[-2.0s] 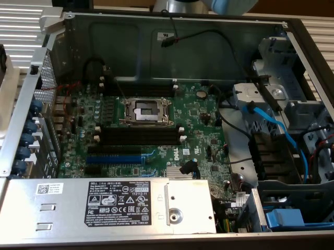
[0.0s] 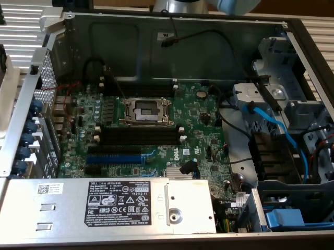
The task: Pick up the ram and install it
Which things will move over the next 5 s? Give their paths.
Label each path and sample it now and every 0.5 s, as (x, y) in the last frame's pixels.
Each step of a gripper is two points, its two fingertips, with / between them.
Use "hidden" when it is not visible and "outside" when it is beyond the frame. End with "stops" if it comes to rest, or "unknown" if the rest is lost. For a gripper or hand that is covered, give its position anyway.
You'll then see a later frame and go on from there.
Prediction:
green RAM stick: (1, 17) (8, 10) (17, 7) (29, 6) (45, 6) (61, 7) (81, 8) (100, 10) (108, 14) (114, 18) (117, 21)
gripper: outside outside outside (24, 2)/(24, 3) (44, 3)/(44, 4) (64, 3)/(63, 4) (82, 3)/(83, 4) (101, 5)/(101, 6) (112, 10)/(112, 11) (116, 15)/(116, 16) (118, 18)/(118, 19)

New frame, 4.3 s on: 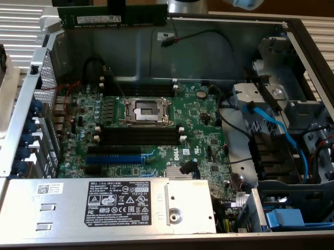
green RAM stick: (113, 17) (116, 20) (118, 23) (120, 27) (122, 30) (124, 33) (126, 36) (127, 37) stops
gripper: (115, 13)/(115, 14) (117, 17)/(117, 17) (119, 21)/(119, 21) (122, 24)/(122, 25) (123, 28)/(123, 28) (124, 31)/(124, 32) (127, 34)/(127, 35) (129, 34)/(129, 35) stops

